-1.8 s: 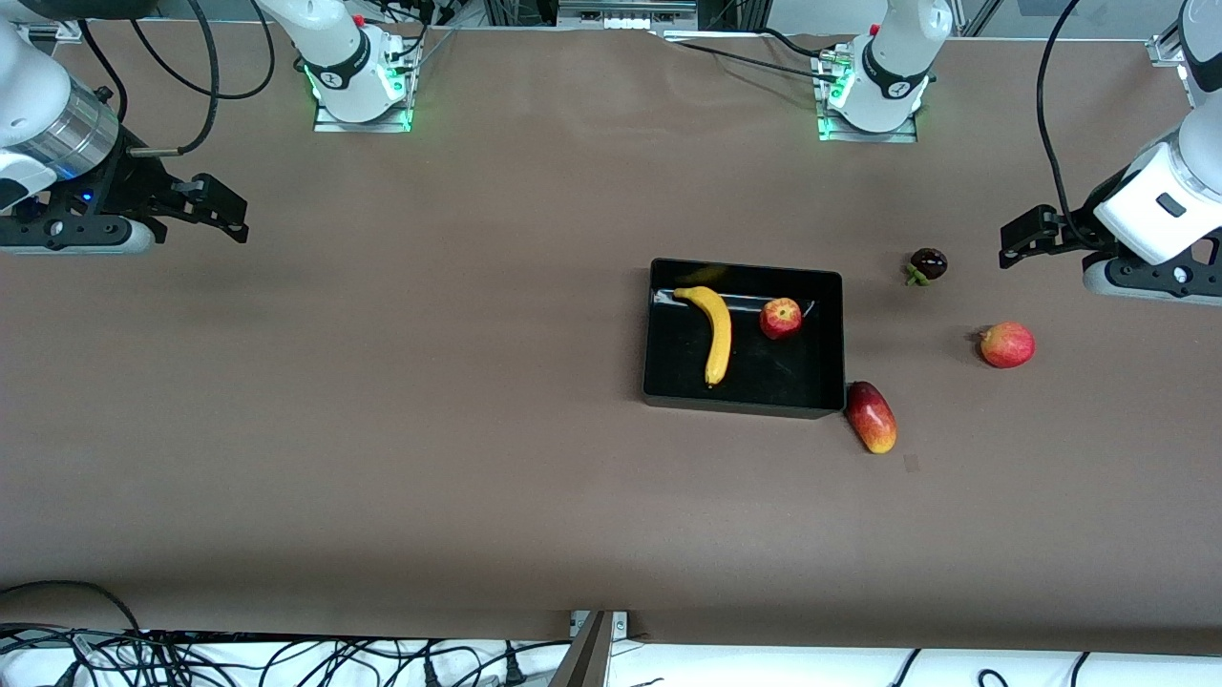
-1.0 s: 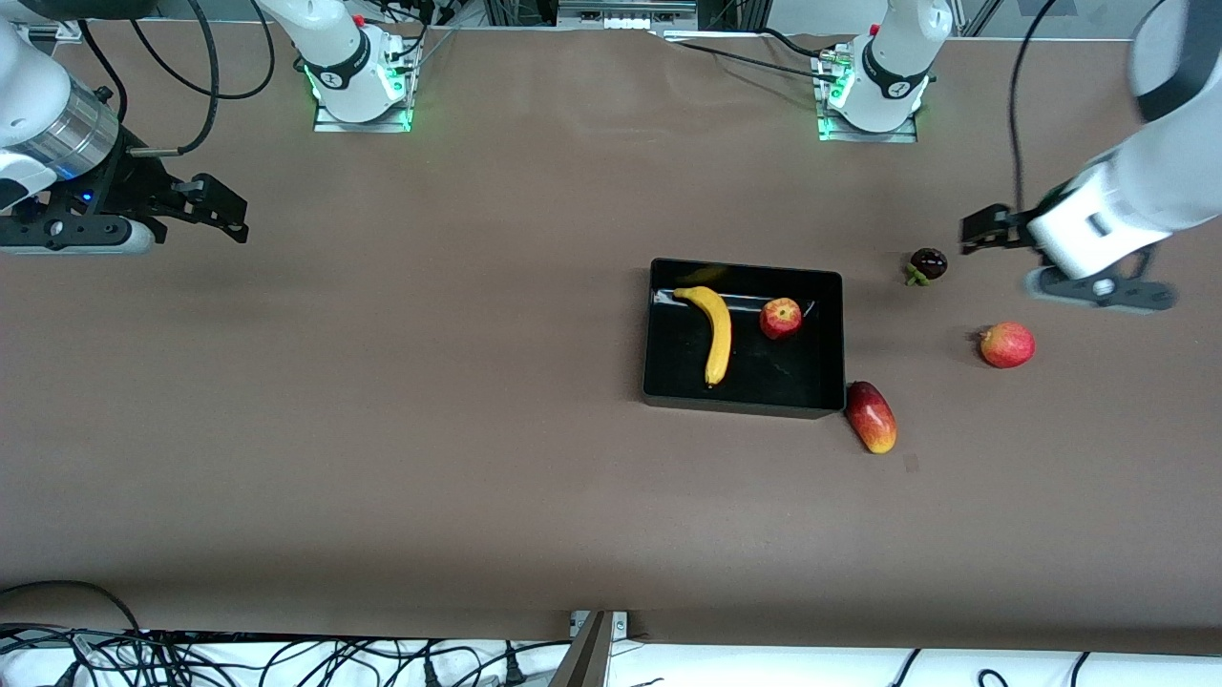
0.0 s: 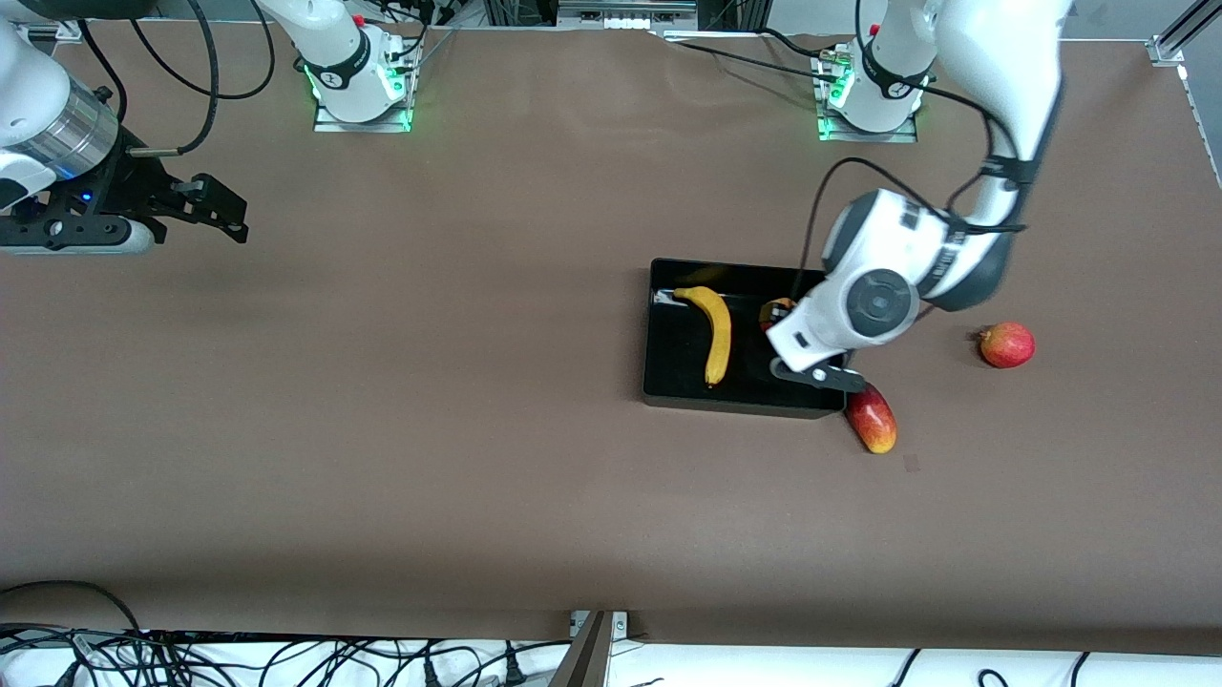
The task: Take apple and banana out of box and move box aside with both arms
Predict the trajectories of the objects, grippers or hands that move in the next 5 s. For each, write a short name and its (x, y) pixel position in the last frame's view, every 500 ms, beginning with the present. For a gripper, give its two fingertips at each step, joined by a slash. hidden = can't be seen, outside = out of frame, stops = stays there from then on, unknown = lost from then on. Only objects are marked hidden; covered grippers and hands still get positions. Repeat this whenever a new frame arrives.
red apple: (781, 317) hidden hidden hidden hidden (888, 313) stops
robot's left gripper: (777, 320)/(831, 330) (761, 318)/(811, 326) (763, 316)/(804, 323) (779, 312)/(815, 315) (868, 306)/(909, 313) (876, 311)/(911, 320) (864, 310)/(900, 321) (882, 317)/(937, 334) (745, 327)/(800, 339) (695, 340)/(744, 349) (700, 340)/(737, 346)

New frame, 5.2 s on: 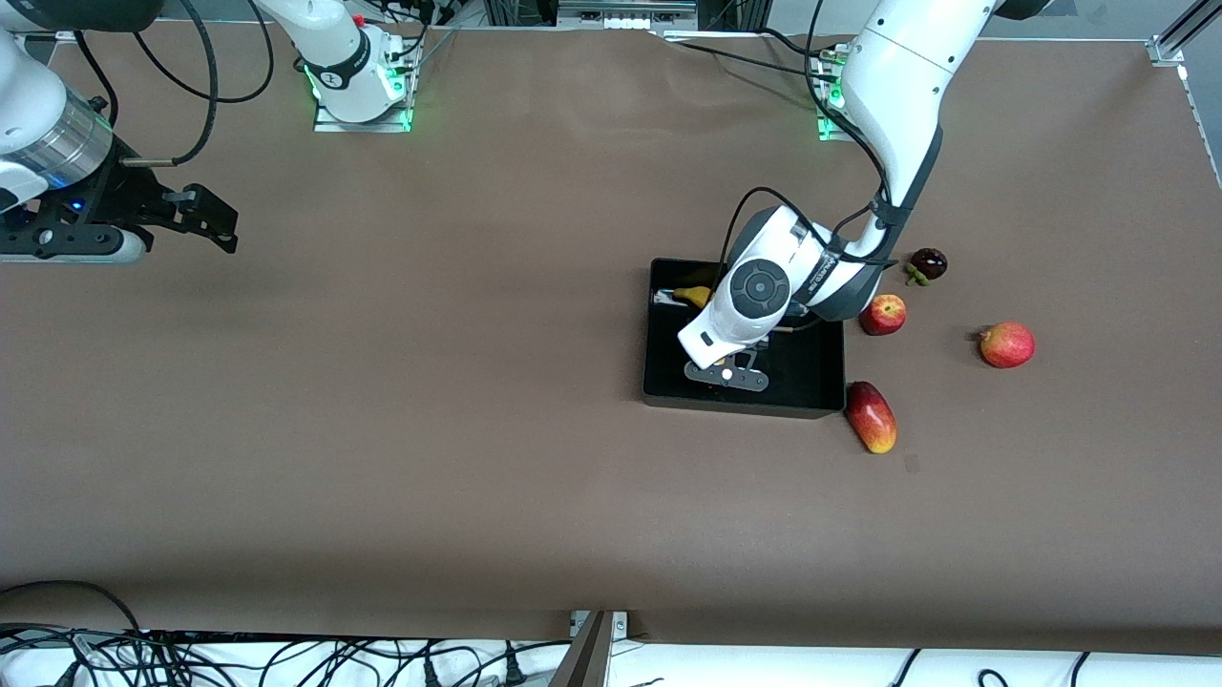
yellow banana: (714, 330) (733, 322) (835, 324) (933, 356) (947, 380) stops
robot's left gripper: (706, 341)/(731, 345) (722, 338)/(741, 341) (812, 331)/(833, 336) (959, 379)/(978, 385) (942, 395)/(960, 401) (931, 389)/(978, 408) (991, 326)/(1062, 353) (1009, 234)/(1090, 250) stops
robot's right gripper: (153, 243)/(230, 244) (156, 245)/(233, 246) (156, 245)/(233, 246) (156, 245)/(234, 246) (156, 245)/(234, 246) (159, 245)/(237, 245) (159, 246)/(237, 246) (248, 255)/(322, 246) (435, 254)/(500, 247) (590, 279)/(646, 278) (625, 287)/(675, 288)

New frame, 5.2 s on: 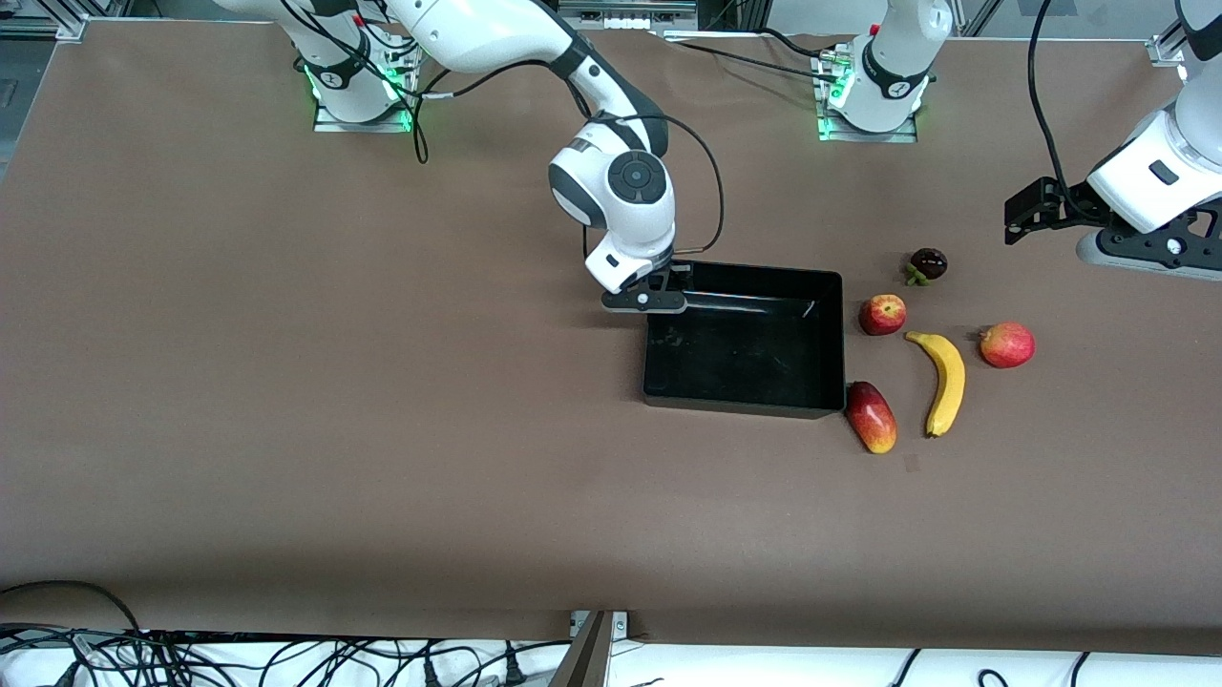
black rectangular box: (745, 338) (745, 338) (745, 334) (736, 345) (641, 360) (457, 366) (382, 359) (386, 350) stops
robot's left gripper: (1009, 238)/(1088, 249) (1010, 238)/(1088, 249) (1010, 238)/(1088, 249) (1007, 244)/(1086, 255) (998, 255)/(1076, 267) (983, 271)/(1060, 285) (983, 278)/(1061, 292) (1013, 271)/(1094, 283) (1030, 268)/(1113, 277) stops
robot's right gripper: (625, 292)/(674, 293) (639, 301)/(656, 301) (646, 303)/(648, 303) (641, 310)/(642, 310) (523, 337)/(524, 336) (332, 345)/(334, 345) (291, 333)/(292, 332) (291, 323)/(308, 321) (244, 326)/(299, 319) (173, 308)/(240, 296) (129, 270)/(203, 256)

